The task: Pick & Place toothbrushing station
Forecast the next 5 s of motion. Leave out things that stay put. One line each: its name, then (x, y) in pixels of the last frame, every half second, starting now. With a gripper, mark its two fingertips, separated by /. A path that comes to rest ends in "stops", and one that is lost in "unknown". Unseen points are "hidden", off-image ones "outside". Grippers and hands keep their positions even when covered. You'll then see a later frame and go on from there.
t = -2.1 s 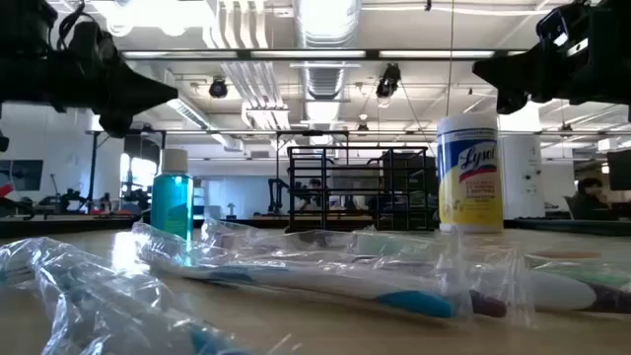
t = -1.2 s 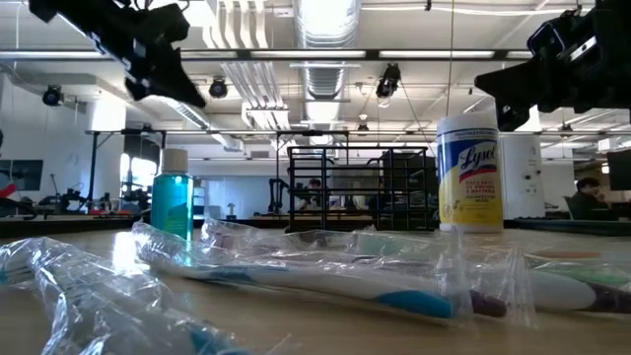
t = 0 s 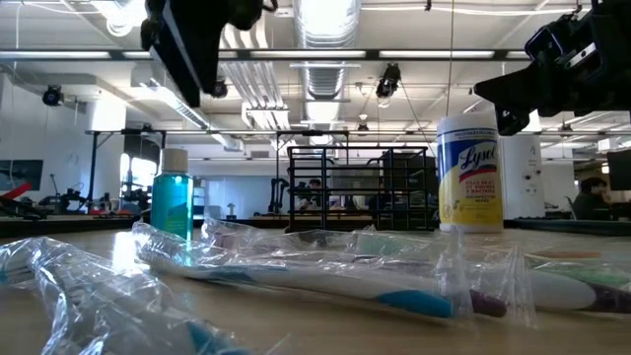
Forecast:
blue mouthwash bottle: (172, 210) (172, 210) (172, 210) (172, 210) (171, 210) (171, 210) (176, 200) (201, 148) (276, 50) (322, 61) (331, 84)
robot's left gripper: (194, 111)/(207, 100) (177, 139)/(185, 130) (167, 156)/(176, 149) (165, 173)/(174, 167) (173, 174)/(183, 169) (174, 174)/(181, 170) (174, 173)/(175, 171) (205, 111)/(204, 104) (265, 28)/(266, 20) (309, 43)/(308, 37) (330, 85)/(329, 83)
robot's right gripper: (475, 88)/(475, 88) (475, 97)/(475, 97) (475, 97)/(475, 97) (475, 97)/(475, 97) (475, 97)/(475, 97) (475, 97)/(475, 97) (475, 97)/(475, 97) (475, 97)/(475, 97) (473, 97)/(473, 97) stops

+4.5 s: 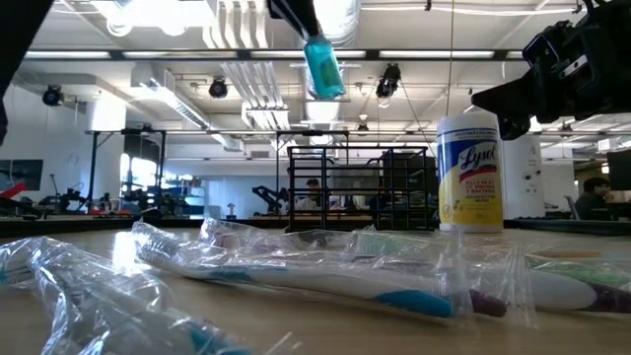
blue mouthwash bottle: (322, 61) (331, 84) (340, 107) (342, 134) (344, 156) (354, 162) (352, 173) (348, 177) (343, 182) (344, 180) (345, 185)
robot's left gripper: (309, 43)/(308, 37) (330, 85)/(329, 83) (330, 87)/(329, 84) (329, 119)/(328, 117) (333, 133)/(331, 131) (342, 138)/(340, 137) (343, 149)/(341, 149) (342, 149)/(339, 149) (338, 146)/(335, 147) (339, 163)/(335, 164) (342, 164)/(336, 166)

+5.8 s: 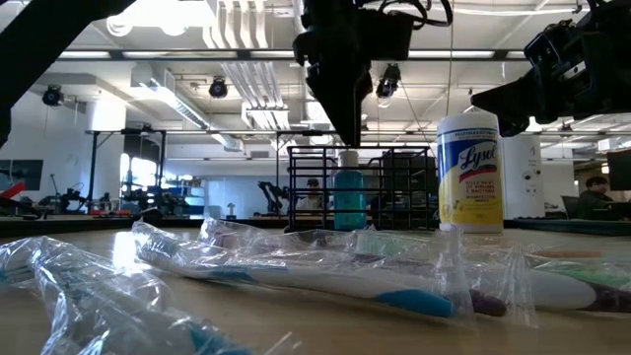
robot's left gripper: (349, 140)/(343, 140) (295, 57)/(285, 49) (229, 20)/(227, 17) (190, 60)/(190, 60) (175, 92)/(174, 92) (173, 106)/(172, 105) (173, 108)/(171, 107) (170, 121)/(169, 120) stops
robot's right gripper: (471, 99)/(471, 99) (471, 100)/(471, 100) (471, 99)/(471, 99) (471, 93)/(471, 93) (471, 84)/(471, 84) (465, 44)/(465, 44) outside outside outside outside outside

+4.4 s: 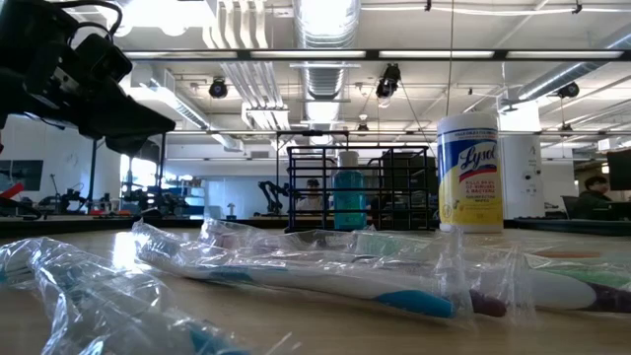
blue mouthwash bottle: hidden hidden hidden hidden hidden hidden hidden (557, 12) (445, 23) (403, 45) (386, 68)
robot's left gripper: (171, 120)/(169, 118) (170, 122)/(169, 120) (170, 122)/(168, 120) (169, 121)/(168, 120) (169, 121)/(168, 120) (168, 126)/(166, 125) (168, 127)/(166, 125) (167, 129)/(166, 128) (167, 131)/(165, 130) (167, 133)/(165, 132) (165, 139)/(163, 138)
robot's right gripper: outside outside outside outside outside outside outside outside outside (385, 36)/(380, 40) (359, 51)/(351, 54)

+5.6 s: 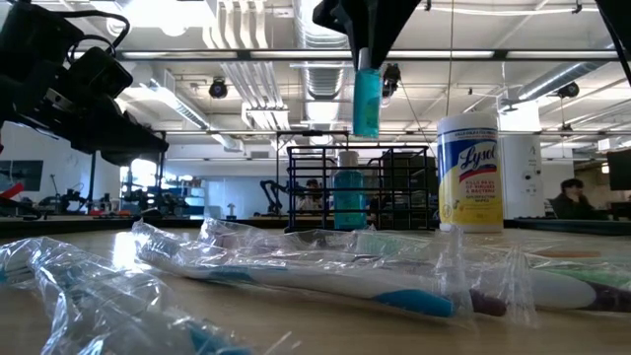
blue mouthwash bottle: (366, 97) (371, 122) (371, 141) (370, 160) (373, 174) (370, 186) (372, 193) stops
robot's right gripper: (374, 72)/(365, 75) (375, 95)/(366, 97) (377, 118)/(368, 120) (372, 131)/(364, 134) (373, 150)/(365, 153) (370, 157)/(363, 160) (371, 165)/(363, 168) (371, 158)/(361, 163) (365, 119)/(356, 126) (330, 47)/(326, 54) (357, 103)/(357, 103)

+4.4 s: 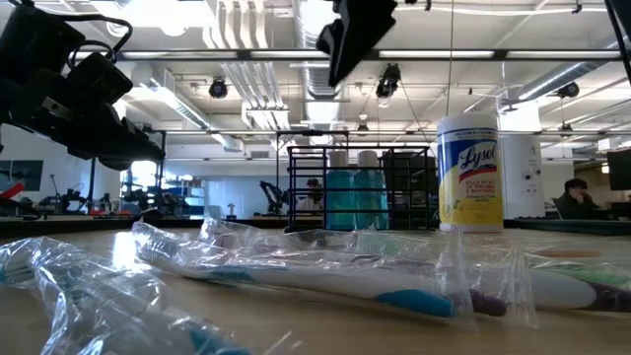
robot's right gripper: (337, 69)/(331, 76) (351, 84)/(351, 84) (364, 127)/(364, 127) (362, 135)/(362, 135) (363, 148)/(363, 148) (358, 147)/(358, 147) (362, 151)/(362, 151) (367, 148)/(367, 148) (372, 147)/(372, 147) (361, 137)/(361, 137) (340, 118)/(340, 118)

